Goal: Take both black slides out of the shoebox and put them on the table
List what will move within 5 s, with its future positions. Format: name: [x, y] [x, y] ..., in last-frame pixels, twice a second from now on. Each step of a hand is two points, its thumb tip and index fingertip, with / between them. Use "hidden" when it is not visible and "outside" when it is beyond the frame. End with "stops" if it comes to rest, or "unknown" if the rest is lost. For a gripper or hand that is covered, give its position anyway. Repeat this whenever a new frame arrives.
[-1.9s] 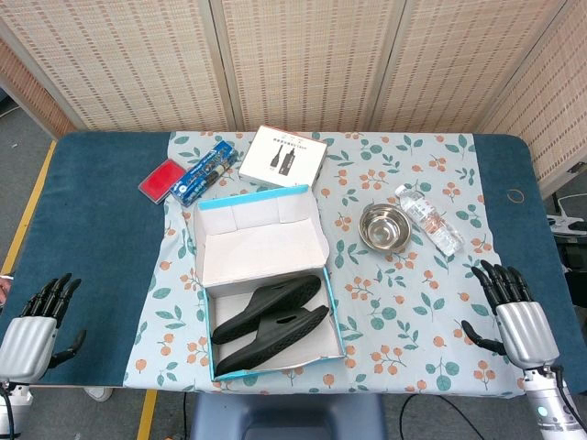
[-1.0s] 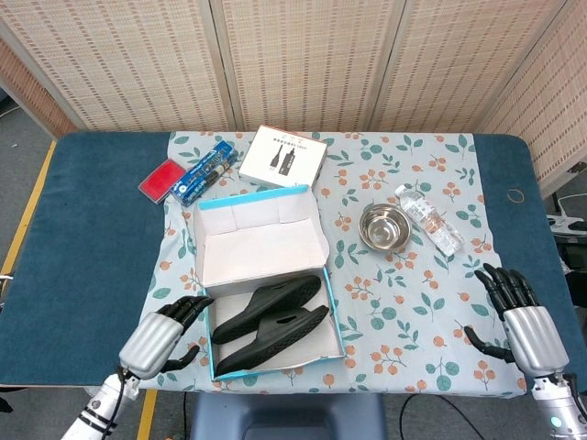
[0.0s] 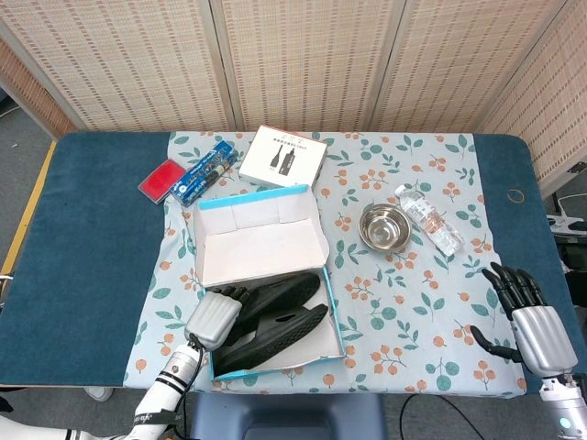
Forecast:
black slide sandal: [268, 305] [268, 306] [270, 305] [271, 292] [240, 269] [142, 241] [77, 238] [93, 254] [123, 266] [133, 273] [143, 278]
black slide sandal: [273, 338] [272, 338] [273, 338] [276, 332] [267, 315] stops
open blue and white shoebox: [266, 280] [266, 280] [266, 280] [267, 276] [262, 268] stops
left robot hand: [240, 336]/[250, 292] [238, 334]/[252, 295] [241, 331]/[249, 301] [248, 318]/[251, 290] [218, 302]/[216, 276] [126, 281]/[118, 258] [67, 276]/[57, 256] [88, 296]/[68, 250] [113, 311]/[102, 259] [125, 316]/[120, 257] [154, 326]/[151, 269]
right robot hand: [471, 326]/[482, 269] [471, 326]/[482, 269] [473, 326]/[485, 269] [473, 327]/[484, 271] [470, 329]/[481, 273] [473, 330]/[484, 273] [470, 333]/[480, 275] [470, 335]/[480, 277] [468, 337]/[477, 279] [467, 339]/[475, 281] [465, 340]/[472, 281]

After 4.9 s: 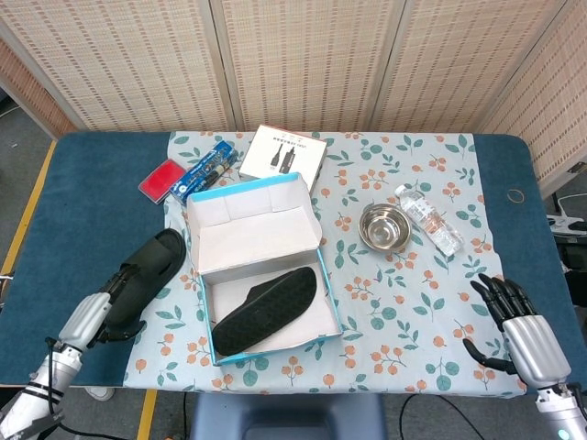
black slide sandal: [265, 311] [265, 311] [265, 311] [264, 310] [260, 310] [263, 330] [269, 326] [222, 290] [164, 253] [84, 232] [70, 249]
open blue and white shoebox: [261, 267] [261, 267] [261, 267] [260, 267] [258, 268] [262, 285] stops
left robot hand: [145, 323]/[138, 268] [193, 338]/[205, 277] [224, 343]/[252, 282] [228, 336]/[257, 285] [225, 336]/[251, 291] [229, 346]/[253, 310] [237, 342]/[262, 303] [191, 323]/[208, 280] [136, 300]/[149, 251] [75, 272]/[78, 234] [71, 278]/[63, 253]
right robot hand: [464, 340]/[471, 281] [466, 340]/[474, 281] [469, 340]/[477, 281] [473, 338]/[482, 280] [478, 336]/[489, 278] [482, 335]/[493, 277] [482, 335]/[494, 277] [478, 338]/[489, 279] stops

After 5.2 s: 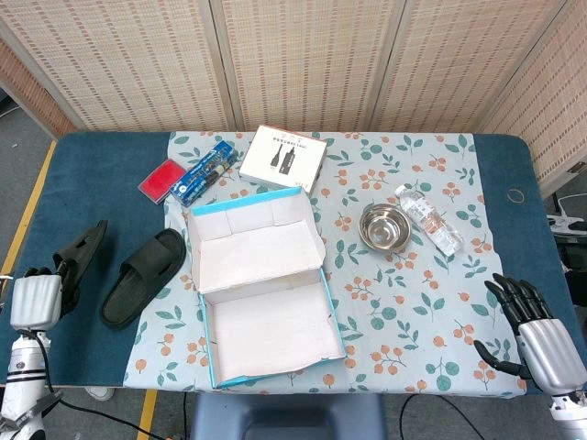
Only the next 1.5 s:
black slide sandal: [143, 278] [146, 280] [157, 288] [158, 287]
black slide sandal: [78, 262] [102, 286] [118, 298] [124, 287]
left robot hand: [78, 290]/[69, 264] [98, 332]/[92, 276] [110, 347]/[118, 281] [114, 337]/[116, 275]

